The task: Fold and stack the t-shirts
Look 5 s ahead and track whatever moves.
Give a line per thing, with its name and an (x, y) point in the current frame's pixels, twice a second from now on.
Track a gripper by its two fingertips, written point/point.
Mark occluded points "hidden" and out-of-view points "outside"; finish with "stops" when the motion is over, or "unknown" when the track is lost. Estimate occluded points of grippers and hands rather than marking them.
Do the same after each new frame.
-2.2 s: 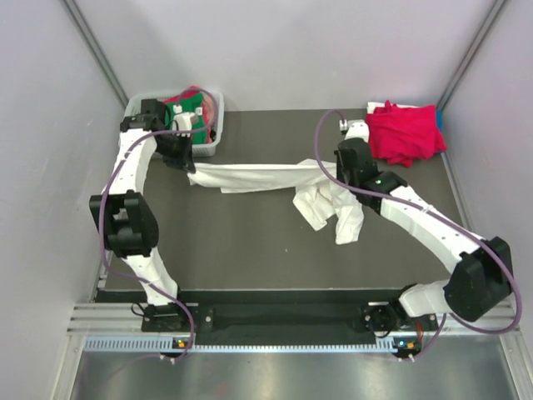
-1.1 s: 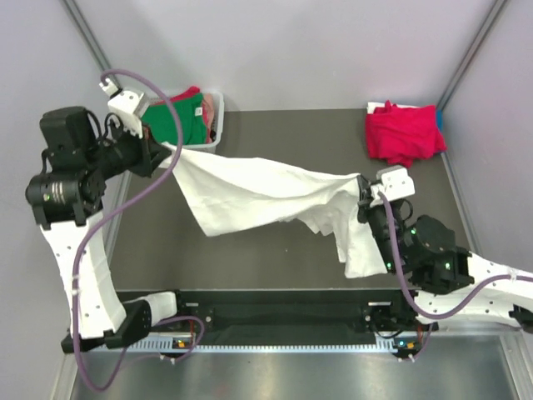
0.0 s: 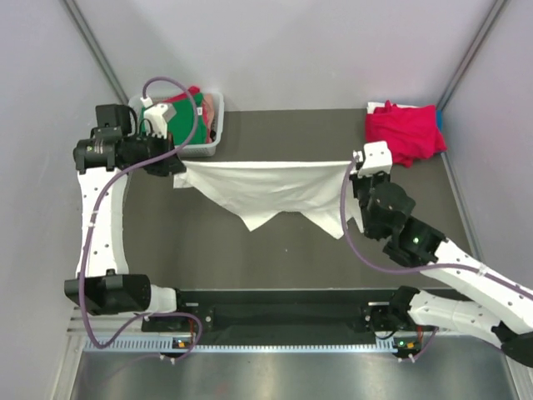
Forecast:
white t-shirt with robot print: (278, 188) (293, 220) stops
robot's left gripper: (183, 168)/(183, 168) (171, 173)/(171, 173) (193, 215)/(193, 215) (195, 214)/(195, 214) (175, 203)/(197, 209) (227, 202)/(244, 222) (247, 234)/(260, 256) (263, 243)/(274, 267) (263, 247)/(272, 272) (278, 244)/(288, 268) (275, 252)/(284, 272)
robot's right gripper: (363, 160)/(363, 160) (361, 176)/(361, 176) (360, 145)/(360, 145) (325, 173)/(341, 168) (319, 180)/(349, 170) (320, 181)/(348, 174) (339, 175)/(368, 174) (338, 173)/(365, 173) (336, 173)/(362, 172) stops

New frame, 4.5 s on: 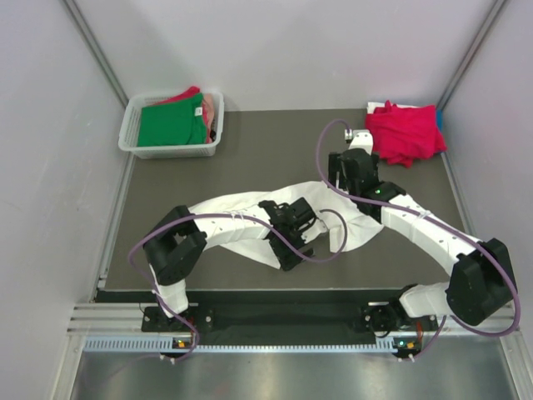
white t-shirt with robot print: (290, 218) (290, 218) (290, 218) (289, 218) (286, 203) (284, 194) stops
robot's left gripper: (278, 246)/(289, 268) (275, 252)/(284, 272) (277, 255)/(281, 265) (278, 259)/(278, 259) (224, 140)/(224, 140) (219, 144)/(219, 144) (220, 151)/(220, 151) (219, 153)/(219, 153) (215, 151)/(215, 151) (212, 151)/(212, 151) (208, 150)/(208, 150)
robot's right gripper: (335, 172)/(360, 172) (335, 172)/(359, 172) (337, 171)/(359, 171) (338, 171)/(358, 171) (328, 196)/(356, 195) (322, 204)/(350, 200) (318, 246)/(343, 239) (323, 246)/(341, 241) (324, 251)/(333, 249) (329, 248)/(329, 248) (332, 185)/(332, 185)

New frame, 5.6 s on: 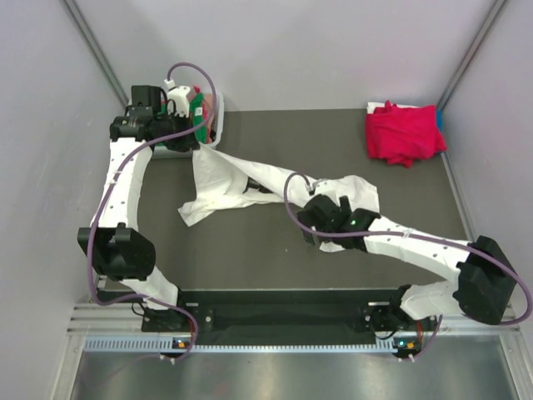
white t-shirt with robot print: (277, 192) (277, 192) (277, 192) (276, 191) (274, 191) (273, 190) (267, 183) (263, 174) (267, 186) (271, 174) (264, 166)
robot's left gripper: (197, 146)/(197, 146) (198, 149)/(198, 149) (197, 149)/(197, 149) (195, 148)/(195, 148) (189, 147)/(189, 147) (189, 147)/(189, 147) (181, 142)/(181, 142) (131, 114)/(131, 114) (102, 113)/(102, 113) (88, 103)/(88, 103) (16, 96)/(16, 96)
robot's right gripper: (309, 233)/(337, 224) (310, 249)/(330, 243) (313, 254)/(331, 249) (316, 250)/(330, 247) (322, 249)/(330, 248) (329, 244)/(329, 244) (356, 171)/(356, 171) (404, 147)/(404, 147) (401, 90)/(401, 90) (450, 74)/(450, 74) (442, 89)/(442, 89)

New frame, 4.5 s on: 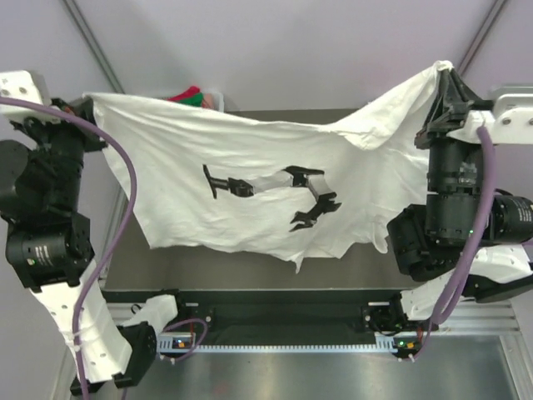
white t-shirt with robot print: (271, 173) (264, 168) (261, 207) (291, 164) (277, 138) (282, 147) (293, 175) (269, 207) (263, 216) (262, 202) (261, 206)
robot's left gripper: (84, 96)/(84, 96) (10, 101)/(10, 101) (55, 104)/(55, 104) (90, 105)/(90, 105) (108, 105)/(108, 105) (85, 82)/(85, 82) (96, 119)/(96, 119) (156, 168)/(156, 168) (165, 172)/(165, 172) (168, 149)/(168, 149) (168, 150)/(168, 150)
robot's right gripper: (454, 71)/(454, 71) (440, 93)/(440, 93) (489, 64)/(489, 64) (515, 68)/(515, 68) (479, 51)/(479, 51) (504, 60)/(504, 60) (493, 87)/(493, 87) (415, 126)/(415, 126) (385, 137)/(385, 137) (376, 113)/(376, 113) (375, 131)/(375, 131)

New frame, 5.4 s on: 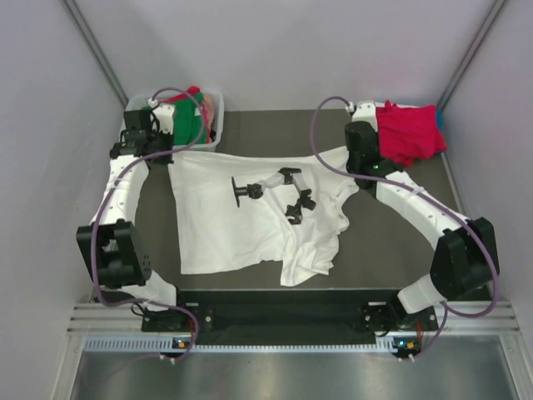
white t-shirt with robot print: (261, 212) (261, 218) (263, 222) stops
robot's left gripper: (169, 156)/(169, 156) (173, 171)/(174, 171) (168, 169)/(180, 172) (165, 167)/(189, 172) (201, 202)/(221, 211) (198, 204)/(218, 213) (199, 204)/(219, 213) (197, 204)/(217, 213) (196, 202)/(216, 212) stops
robot's right gripper: (370, 141)/(370, 141) (371, 156)/(371, 156) (367, 164)/(375, 164) (353, 164)/(385, 161) (311, 216)/(339, 205) (314, 249)/(342, 239) (325, 259)/(341, 254) (329, 252)/(330, 252) (329, 253)/(329, 253) (345, 261)/(345, 261) (329, 261)/(340, 259)

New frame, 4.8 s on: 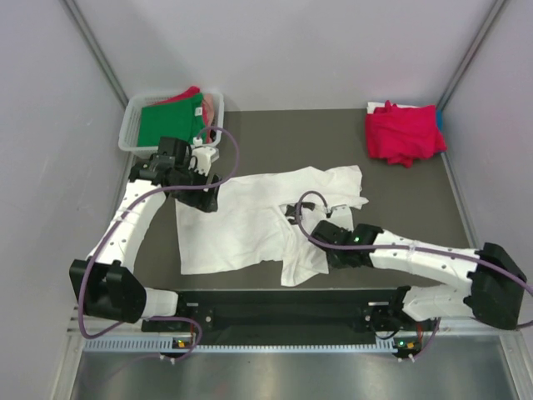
white t-shirt with robot print: (267, 222) (267, 222) (267, 222) (267, 222) (268, 222) (273, 226) (275, 229) stops
robot's left gripper: (196, 199)/(216, 209) (195, 199)/(215, 209) (195, 202)/(215, 212) (194, 202)/(214, 212) (194, 201)/(214, 211) (194, 199)/(214, 210) (194, 199)/(214, 210) (195, 199)/(215, 209) (199, 219)/(212, 226) (185, 230)/(201, 240) (168, 200)/(196, 212)
robot's right gripper: (334, 260)/(345, 258) (322, 261)/(338, 256) (326, 249)/(342, 246) (323, 256)/(337, 254) (328, 256)/(328, 256) (346, 268)/(346, 268) (355, 274)/(359, 274) (335, 280)/(366, 276) (307, 298)/(334, 284) (290, 281)/(316, 266) (293, 262)/(320, 249)

